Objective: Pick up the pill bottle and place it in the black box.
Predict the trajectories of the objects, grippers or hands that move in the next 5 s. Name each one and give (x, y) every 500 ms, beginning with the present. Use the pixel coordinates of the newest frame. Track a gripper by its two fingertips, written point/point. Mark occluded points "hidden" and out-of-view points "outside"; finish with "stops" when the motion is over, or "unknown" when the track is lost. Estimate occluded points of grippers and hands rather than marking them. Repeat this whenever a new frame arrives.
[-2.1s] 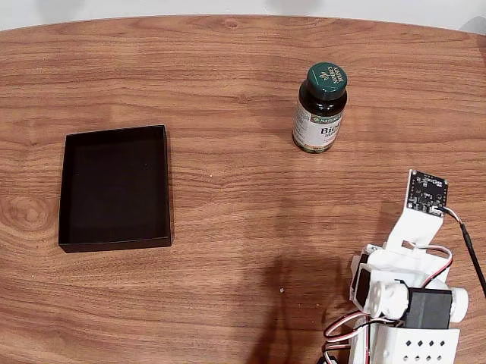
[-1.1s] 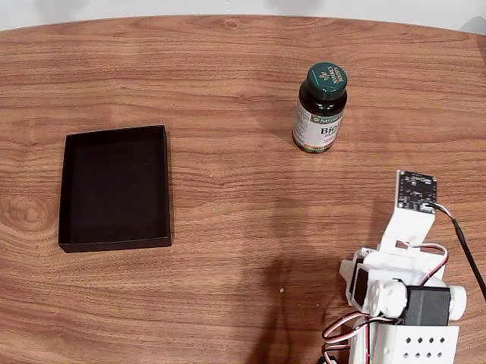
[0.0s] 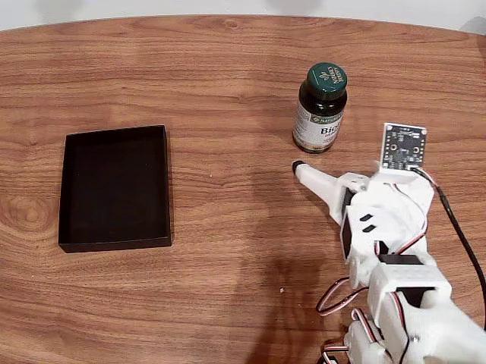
pill bottle with green cap: (320, 108) (320, 108) (320, 108) (320, 108) (320, 108) (321, 108) (313, 109) (291, 113) (242, 125) (177, 161) (127, 189)
gripper: (442, 52)/(356, 42) (423, 69)/(329, 60) (418, 59)/(326, 49) (408, 37)/(326, 28) (400, 43)/(323, 35) (396, 38)/(324, 29) (385, 24)/(332, 19) (362, 34)/(316, 32) (354, 89)/(292, 90) (323, 145)/(256, 167) (268, 155)/(208, 198)

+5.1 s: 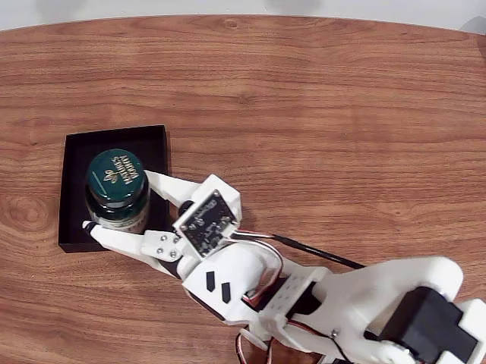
pill bottle with green cap: (118, 194) (113, 173) (115, 166) (120, 175) stops
gripper: (259, 152)/(200, 195) (198, 111)/(141, 150) (181, 84)/(129, 114) (168, 101)/(123, 129) (168, 102)/(120, 132) (177, 96)/(97, 146) (217, 59)/(123, 107) (307, 33)/(210, 66) (394, 33)/(347, 37) (412, 43)/(406, 44) (396, 68)/(391, 68)

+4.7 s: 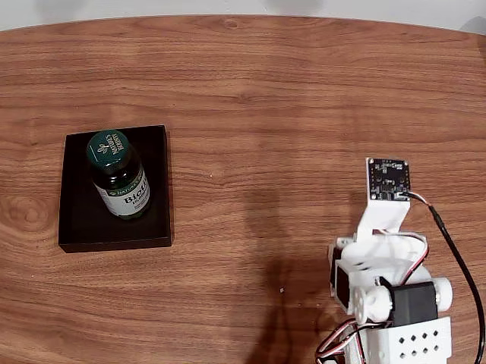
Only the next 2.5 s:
gripper: (403, 52)/(396, 53) (395, 72)/(394, 72) (388, 72)/(388, 72) (392, 72)/(392, 72) stops

